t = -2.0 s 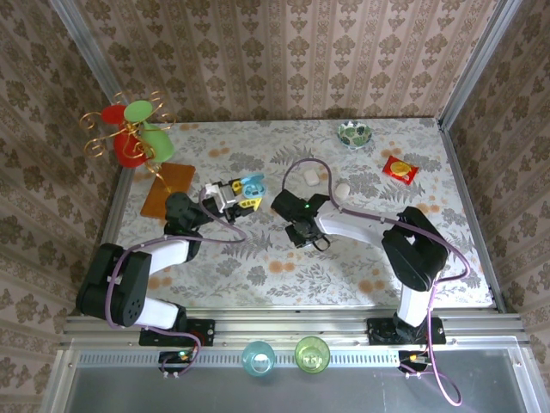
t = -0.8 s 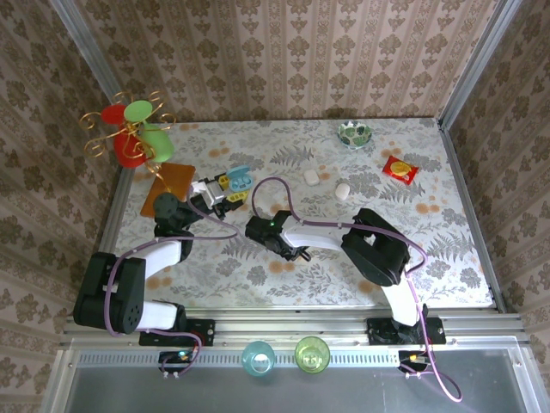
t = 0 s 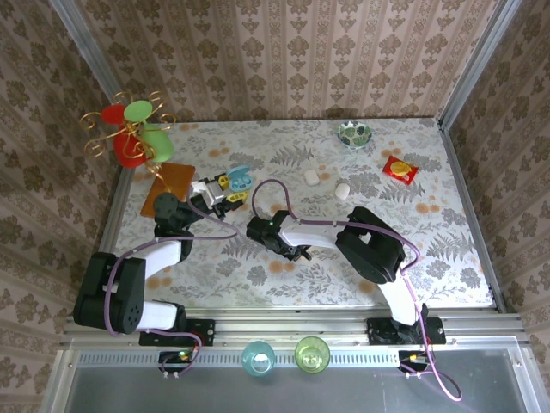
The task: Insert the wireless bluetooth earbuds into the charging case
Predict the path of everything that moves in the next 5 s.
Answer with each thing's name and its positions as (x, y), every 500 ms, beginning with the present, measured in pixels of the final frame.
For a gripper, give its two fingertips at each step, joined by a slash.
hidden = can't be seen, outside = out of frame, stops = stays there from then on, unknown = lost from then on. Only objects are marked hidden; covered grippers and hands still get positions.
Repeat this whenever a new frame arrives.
light blue earbud charging case: (240, 179) (244, 181) (254, 186) (265, 187) (269, 187) stops
robot's left gripper: (242, 178)/(248, 188) (244, 179)/(249, 189) (257, 187)/(262, 198) (271, 190)/(274, 200) stops
robot's right gripper: (305, 244)/(309, 240) (310, 237)/(314, 234) (286, 198)/(290, 197) (264, 191)/(267, 190) (261, 191)/(264, 190) (260, 191)/(265, 189) (261, 191)/(266, 189) (261, 192)/(267, 189) (259, 193)/(267, 189) (259, 194)/(269, 189) (261, 192)/(272, 188)

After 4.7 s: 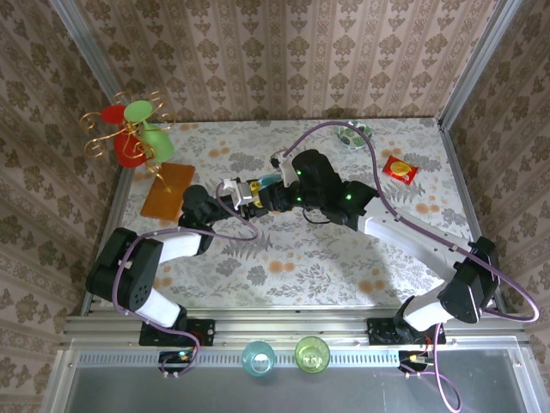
robot's right gripper: (261, 193)/(271, 188) (263, 191)/(273, 186) (261, 186)/(268, 183) (259, 189)/(266, 185) (259, 190)/(266, 187) (261, 187)/(264, 186) (262, 186)/(266, 186) (264, 183)/(273, 182) (270, 173)/(279, 170) (267, 167)/(281, 164) (284, 175)/(299, 177)

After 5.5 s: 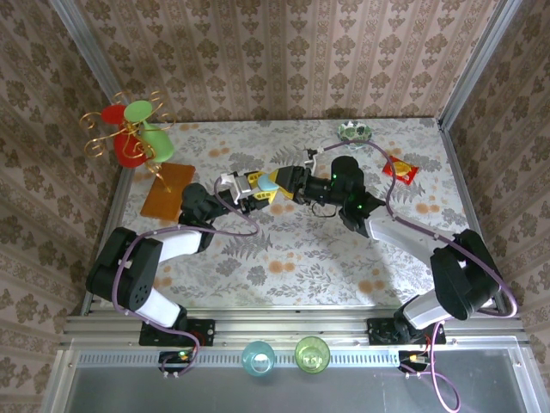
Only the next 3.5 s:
light blue earbud charging case: (268, 182) (274, 182) (287, 190) (294, 207) (299, 213) stops
robot's left gripper: (271, 178)/(275, 189) (267, 170)/(278, 193) (260, 185)/(274, 210) (258, 198)/(273, 224) (245, 193)/(266, 213) (203, 178)/(232, 192) (173, 202)/(203, 206) (166, 196)/(196, 196)
robot's right gripper: (270, 177)/(275, 184) (273, 178)/(275, 182) (294, 184)/(298, 187) (295, 206)/(300, 209) (301, 203)/(315, 208) (339, 171)/(368, 173) (371, 193)/(401, 195) (369, 193)/(398, 194)

